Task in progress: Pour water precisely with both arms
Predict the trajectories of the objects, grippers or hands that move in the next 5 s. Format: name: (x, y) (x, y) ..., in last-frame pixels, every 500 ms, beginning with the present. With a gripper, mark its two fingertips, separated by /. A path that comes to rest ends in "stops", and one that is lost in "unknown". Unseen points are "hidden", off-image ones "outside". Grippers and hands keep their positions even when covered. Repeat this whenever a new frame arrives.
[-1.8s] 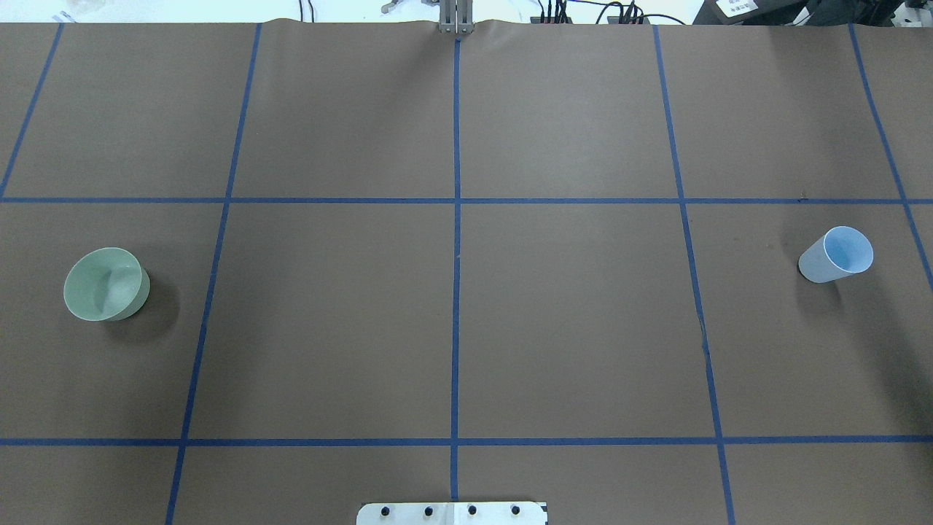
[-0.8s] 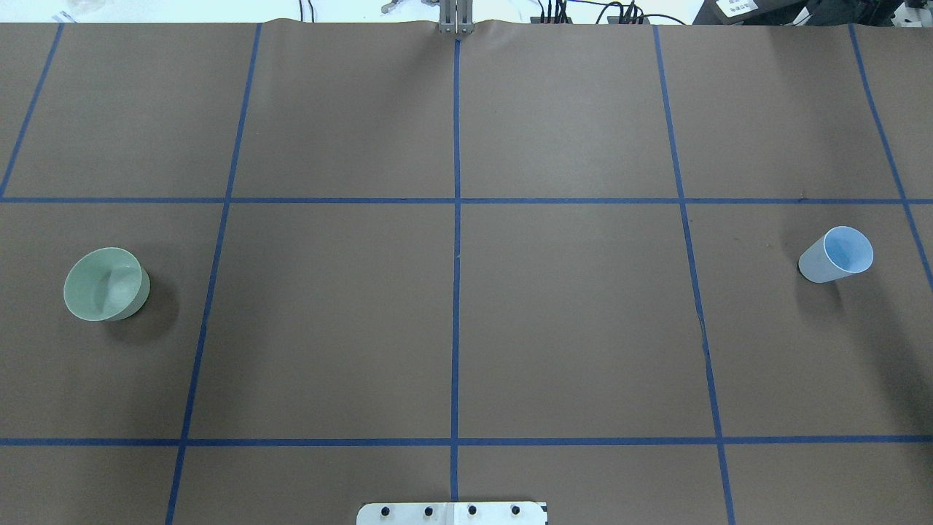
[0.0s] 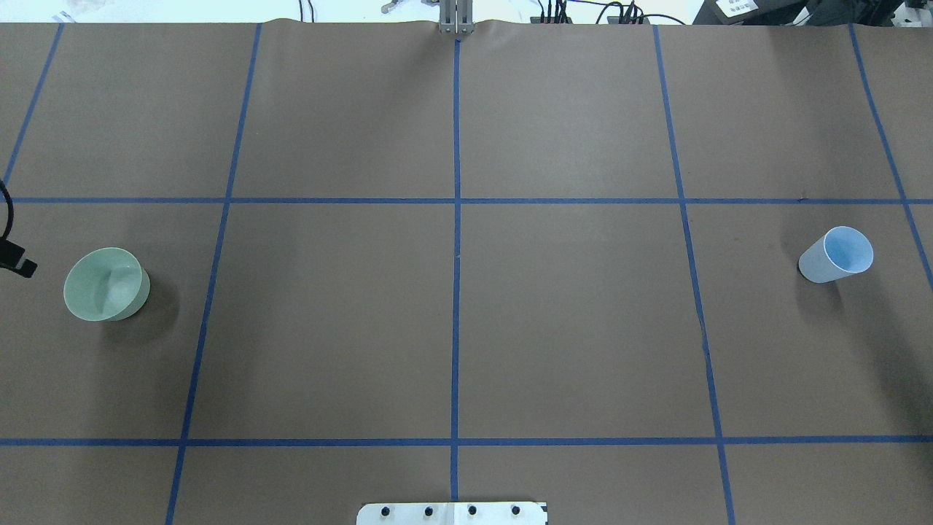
pale green bowl: (106, 284) (106, 284) (110, 283) (150, 260) (263, 239) (394, 245) (438, 266) (450, 276) stops
robot's left gripper: outside/(25, 271) (28, 269)/(75, 277) (48, 282)/(92, 290) (99, 275)/(104, 276) (227, 230)/(228, 230) (366, 256)/(368, 255) (407, 276)/(409, 275) (416, 282)/(417, 282) (407, 285)/(431, 281) (390, 266)/(444, 258) (388, 259)/(442, 248)

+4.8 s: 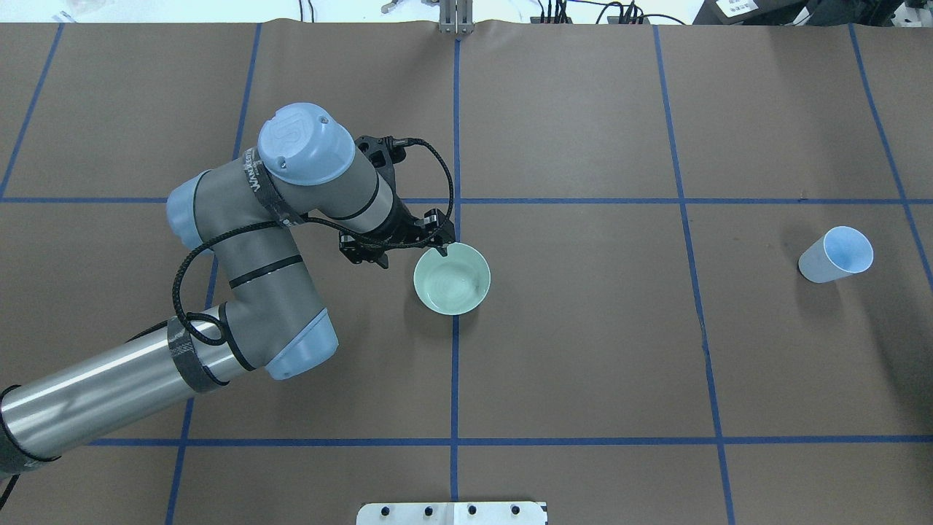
robot's left gripper: (387, 261)/(441, 251) (379, 251)/(433, 238) (353, 250)/(407, 237) (350, 248)/(404, 235) (349, 246)/(403, 233) (348, 246)/(401, 233) stops
robot's right gripper: outside (932, 216)/outside outside (923, 243)/outside (897, 270)/(926, 245) (877, 284)/(904, 257) (861, 288)/(891, 262) (842, 289)/(872, 263) (834, 283)/(866, 258) (826, 275)/(859, 250) (820, 271)/(854, 246)

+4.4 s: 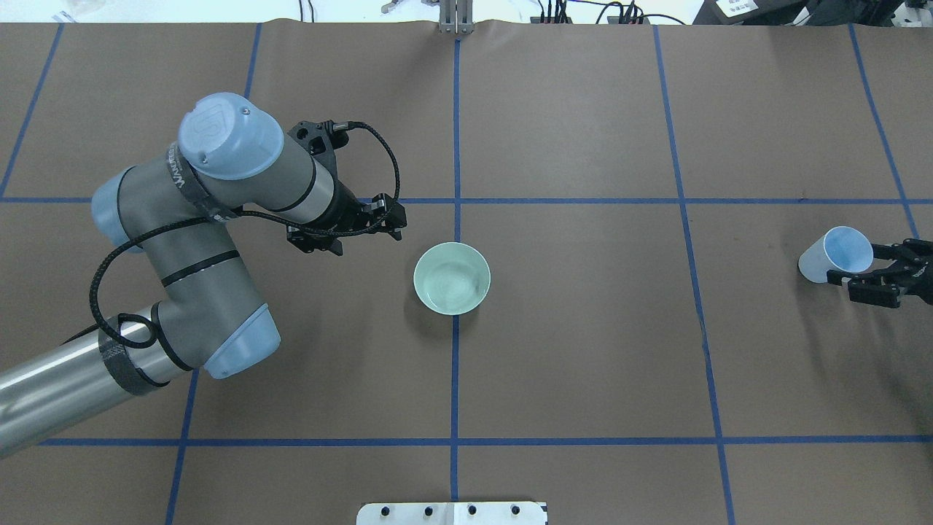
light blue cup: (835, 255) (835, 255) (835, 255) (835, 255) (834, 254) (828, 249) (781, 211) (664, 200) (575, 216) (526, 238) (498, 253)
robot's left gripper: (342, 248)/(395, 234) (342, 248)/(395, 234) (342, 248)/(395, 234) (342, 248)/(395, 234) (341, 247)/(394, 234) (342, 247)/(395, 233) (325, 236)/(378, 221) (275, 217)/(329, 204) (214, 202)/(267, 192) (195, 201)/(248, 194) (194, 202)/(247, 194)
robot's right gripper: (827, 276)/(860, 251) (822, 272)/(856, 248) (813, 268)/(847, 244) (812, 268)/(845, 244) (811, 264)/(844, 241) (793, 248)/(818, 229) (732, 196)/(759, 179) (620, 195)/(654, 176) (532, 249)/(568, 224) (494, 273)/(526, 245) (478, 271)/(505, 240)

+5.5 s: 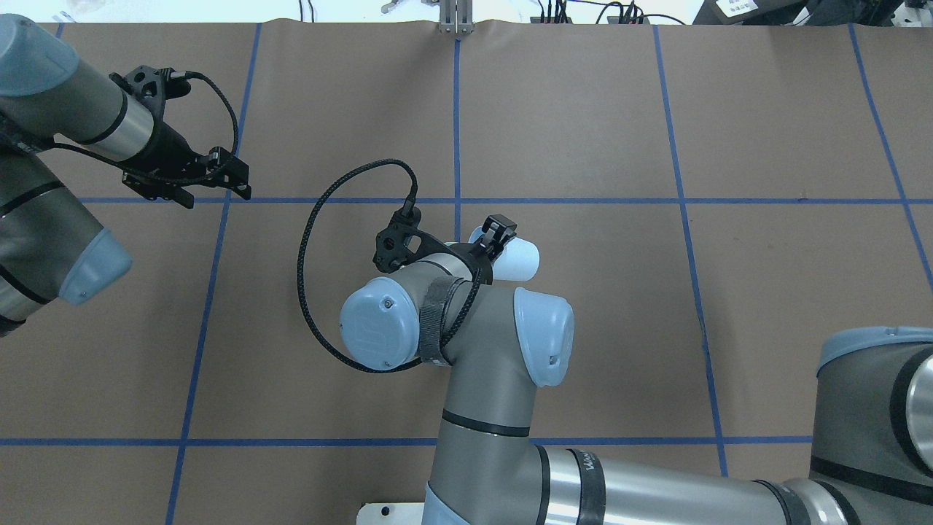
light blue cup: (504, 257) (503, 258) (493, 261) (492, 265) (495, 268) (494, 267) (518, 265) (569, 255) (622, 244) (697, 222) (785, 216)
robot's left gripper: (193, 202)/(246, 195) (185, 201)/(238, 192) (178, 197)/(232, 188) (168, 194)/(222, 185) (167, 194)/(221, 185) (166, 192)/(219, 183) (168, 189)/(222, 180) (172, 186)/(226, 176) stops
robot's right gripper: (487, 271)/(507, 236) (490, 272)/(505, 235) (483, 273)/(492, 236) (483, 280)/(488, 243) (488, 282)/(492, 245) (486, 280)/(491, 245) (502, 276)/(523, 246) (515, 266)/(553, 249) (596, 244)/(640, 231) (686, 228)/(725, 221) (761, 214)/(797, 211)

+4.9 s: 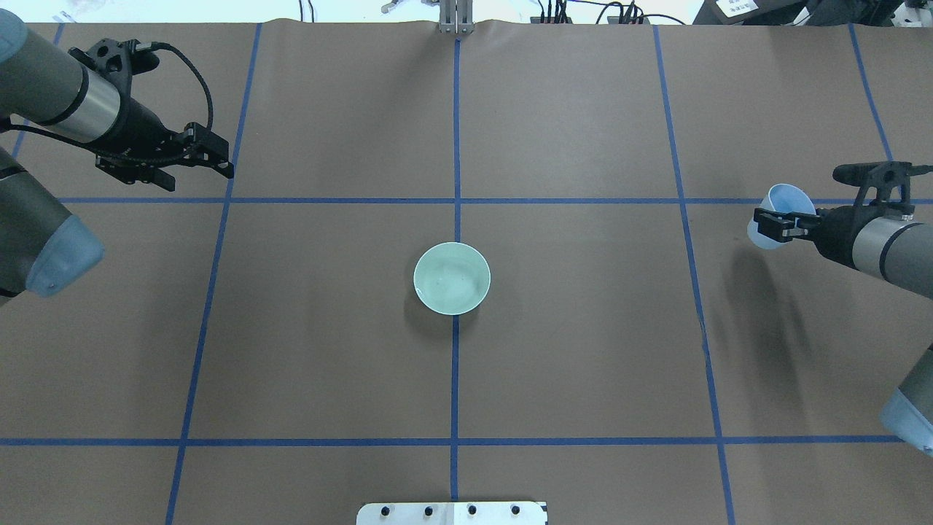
light blue cup: (781, 216) (814, 219) (843, 221) (829, 213) (821, 210) stops
robot's right gripper: (754, 216)/(791, 212) (812, 211)/(851, 209) (820, 218)/(857, 218) (805, 208)/(840, 209) (799, 206)/(833, 207) (796, 206)/(835, 208) (795, 209)/(843, 211) (800, 221)/(849, 222) (817, 244)/(864, 243) (816, 254)/(861, 252) (868, 209)/(917, 207)

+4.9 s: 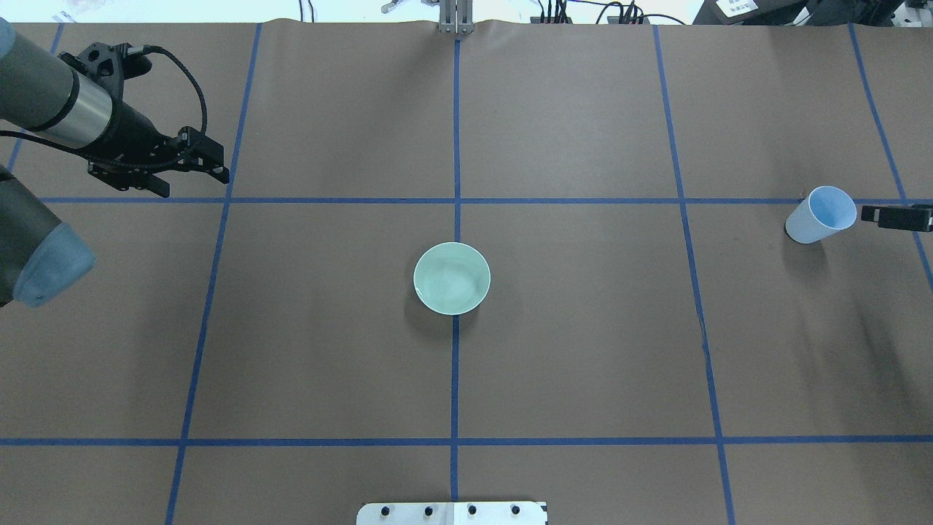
pale green bowl: (452, 279) (452, 279) (452, 279) (452, 279) (452, 279) (452, 279) (396, 264) (325, 245) (235, 236) (130, 250) (108, 252)
robot's left gripper: (168, 191)/(224, 178) (125, 190)/(181, 185) (245, 214)/(299, 204) (356, 251)/(409, 241) (380, 283)/(427, 276) (389, 289)/(428, 284) (413, 286)/(414, 286) (365, 245)/(366, 244) (205, 238)/(206, 238) (97, 250)/(98, 250) (67, 253)/(68, 253)
robot's right gripper: (861, 214)/(909, 212) (921, 183)/outside outside outside stops

